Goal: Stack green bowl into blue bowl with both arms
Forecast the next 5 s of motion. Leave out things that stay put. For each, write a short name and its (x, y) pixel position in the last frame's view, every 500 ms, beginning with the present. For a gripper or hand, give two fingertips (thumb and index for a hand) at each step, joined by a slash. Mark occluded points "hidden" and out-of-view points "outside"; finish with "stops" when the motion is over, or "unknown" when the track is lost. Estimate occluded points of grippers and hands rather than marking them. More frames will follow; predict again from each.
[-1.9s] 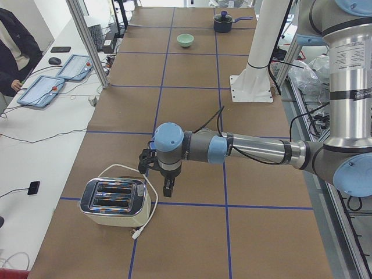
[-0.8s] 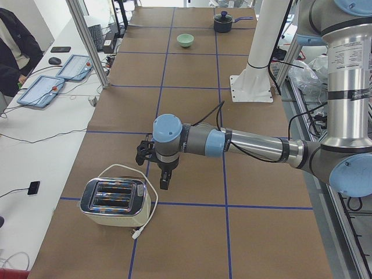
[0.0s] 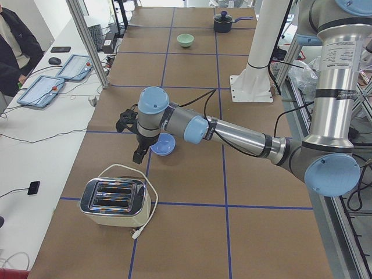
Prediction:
blue bowl: (163, 145) (163, 145) (163, 145) (162, 145) (161, 144) (161, 115) (173, 94) (184, 80) stops
robot's left gripper: (139, 161)/(150, 144) (137, 141)/(149, 126) (149, 144)/(157, 131) (151, 157)/(158, 146) (155, 152)/(156, 150) (156, 124)/(157, 124) (171, 93)/(171, 92) (182, 86)/(182, 85) (183, 87)/(183, 86) (182, 89)/(183, 87) (175, 89)/(179, 80)
robot's right gripper: (185, 3)/outside (182, 4)/outside (180, 13)/(181, 8) (181, 15)/(181, 10) stops

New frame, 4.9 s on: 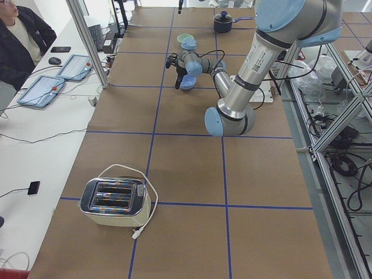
robot's left gripper: (177, 89)/(180, 82) (162, 96)/(168, 87) (141, 129)/(152, 117) (148, 183)/(159, 166) (157, 196)/(166, 176) (157, 196)/(166, 177) (158, 197)/(167, 177) (159, 198)/(169, 178) stops
robot's right gripper: (181, 16)/(181, 11) (182, 19)/(182, 14) (184, 26)/(184, 21) (186, 29)/(185, 24) (186, 35)/(185, 30) (187, 37)/(187, 35) stops

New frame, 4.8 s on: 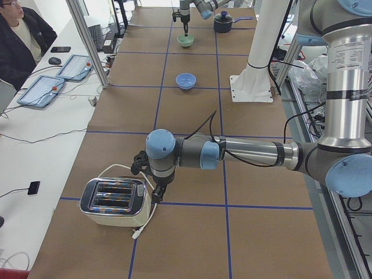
green bowl: (185, 40) (179, 40) (177, 45) (180, 60) (183, 73) (185, 77) stops
robot's right gripper: (187, 38)/(187, 37) (183, 37)/(183, 37) (175, 39)/(175, 39) (180, 57)/(180, 57) (188, 69)/(188, 69) (191, 73)/(191, 73) (192, 75)/(193, 74) (183, 70)/(187, 64) (169, 44)/(173, 38) (165, 20)/(166, 14) (178, 8)/(178, 2)

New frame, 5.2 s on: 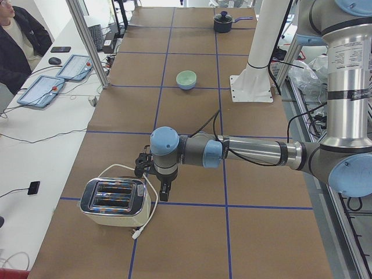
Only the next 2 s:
human hand on the left: outside outside (30, 73)/(29, 76) (33, 65)/(33, 69) (36, 58)/(37, 63)
human hand on the right: outside outside (36, 40)/(38, 46) (30, 41)/(30, 46) (24, 41)/(22, 46)

